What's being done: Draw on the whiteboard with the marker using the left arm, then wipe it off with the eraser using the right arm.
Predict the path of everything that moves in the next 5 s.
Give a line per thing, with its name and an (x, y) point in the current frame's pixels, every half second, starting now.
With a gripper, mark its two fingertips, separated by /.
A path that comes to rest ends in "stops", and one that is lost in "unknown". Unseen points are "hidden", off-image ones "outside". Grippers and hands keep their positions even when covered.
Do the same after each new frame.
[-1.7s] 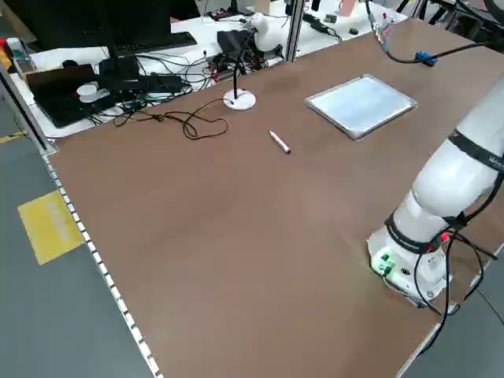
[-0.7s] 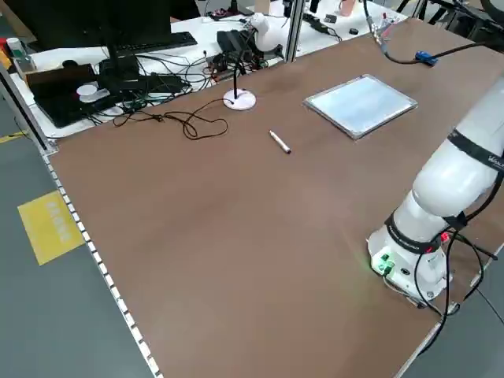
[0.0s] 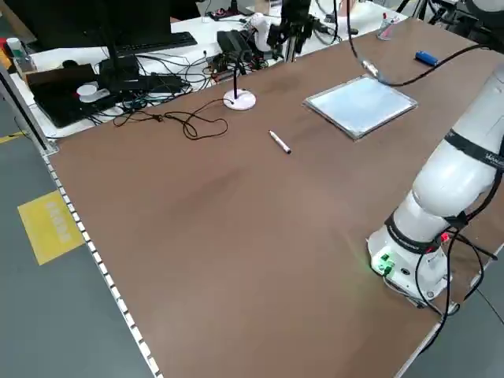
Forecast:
white marker: (280, 142) (280, 142) (280, 142) (280, 142) (280, 142) (280, 142) (280, 142) (280, 142) (280, 138) (303, 110) (326, 89)
left gripper: (275, 57)/(298, 52) (274, 83)/(295, 78) (274, 109)/(293, 104) (274, 131)/(290, 126) (275, 136)/(288, 131) (277, 140)/(286, 137) (278, 144)/(284, 141) (279, 144)/(284, 141) (279, 140)/(283, 137) (303, 113)/(306, 109) (326, 92)/(327, 88)

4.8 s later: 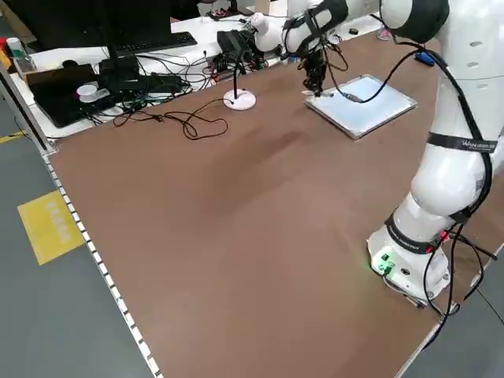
white marker: (317, 94) (339, 82) (360, 71) hidden hidden hidden hidden hidden hidden hidden hidden
left gripper: (317, 96)/(319, 92) (338, 85)/(339, 81) (359, 74)/(358, 69) (365, 75)/(365, 70) (368, 78)/(367, 74) (371, 82)/(370, 77) (374, 83)/(374, 78) (376, 84)/(376, 80) (375, 87)/(375, 82) (373, 89)/(372, 84) (372, 90)/(372, 86)

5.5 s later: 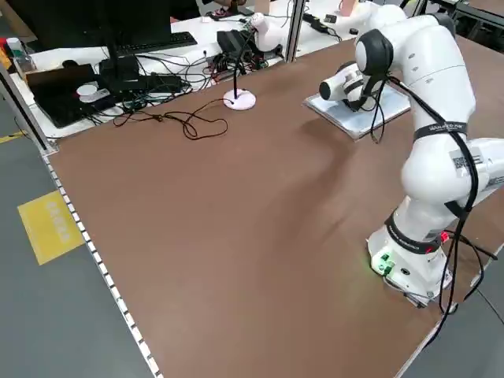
white marker: hidden hidden hidden hidden hidden hidden hidden (350, 56) (338, 58) (322, 66) (301, 77)
left gripper: (372, 91)/(371, 87) (367, 90)/(366, 86) (365, 90)/(364, 85) (365, 89)/(364, 84) (365, 88)/(364, 84) (361, 78)/(360, 74) (356, 66)/(355, 62) (351, 57)/(349, 53) (339, 60)/(338, 56) (322, 68)/(322, 63) (300, 79)/(303, 74)

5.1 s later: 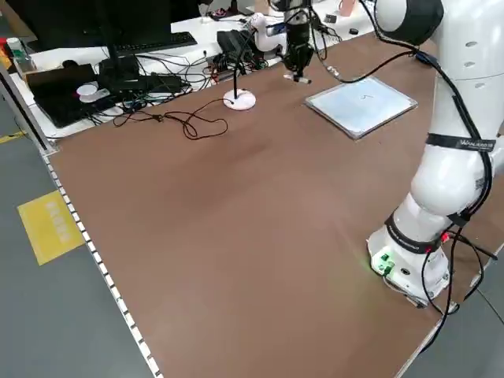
white marker: (297, 79) (291, 102) (285, 126) (282, 134) (280, 137) (278, 141) stops
left gripper: (296, 81)/(299, 76) (290, 105)/(294, 101) (283, 129)/(288, 125) (280, 137)/(286, 133) (278, 140)/(285, 137) (276, 143)/(283, 140) (265, 119)/(280, 115) (255, 95)/(276, 90) (268, 67)/(290, 62) (280, 39)/(304, 34) (289, 31)/(313, 26)

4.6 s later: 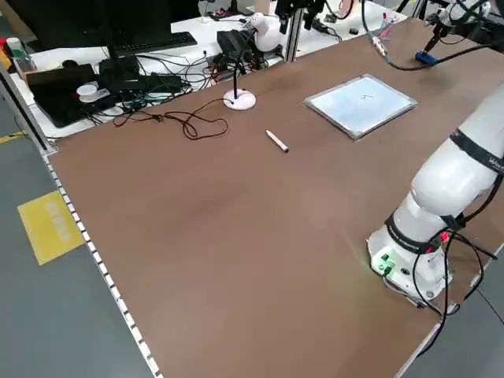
blue eraser: (426, 58) (426, 58) (426, 58) (426, 58) (426, 58) (426, 58) (423, 55) (417, 49) (409, 41) (399, 50) (388, 60)
left gripper: (283, 33)/(307, 28) (290, 30)/(314, 26) (297, 28)/(322, 23) (302, 26)/(326, 21) (302, 26)/(326, 21) (302, 25)/(327, 21) (302, 25)/(327, 20) (302, 23)/(327, 19) stops
right gripper: (423, 54)/(428, 50) (423, 55)/(427, 51) (422, 56)/(427, 52) (422, 57)/(427, 53) (422, 57)/(427, 53) (422, 57)/(427, 53) (420, 54)/(424, 50) (413, 47)/(418, 43) (405, 39)/(409, 35) (395, 48)/(400, 45) (385, 57)/(390, 54)

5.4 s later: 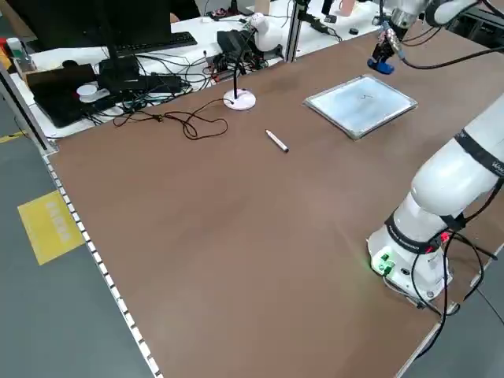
blue eraser: (380, 67) (380, 74) (380, 82) (378, 87) (377, 92) (374, 96) (370, 99) (365, 102) (363, 103) (371, 87) (379, 72)
right gripper: (376, 65)/(382, 61) (376, 72)/(381, 69) (375, 80)/(380, 77) (373, 85)/(379, 82) (372, 90)/(377, 87) (369, 94)/(375, 91) (364, 97)/(370, 94) (359, 100)/(365, 97) (358, 101)/(364, 98) (365, 85)/(372, 82) (373, 69)/(380, 66)

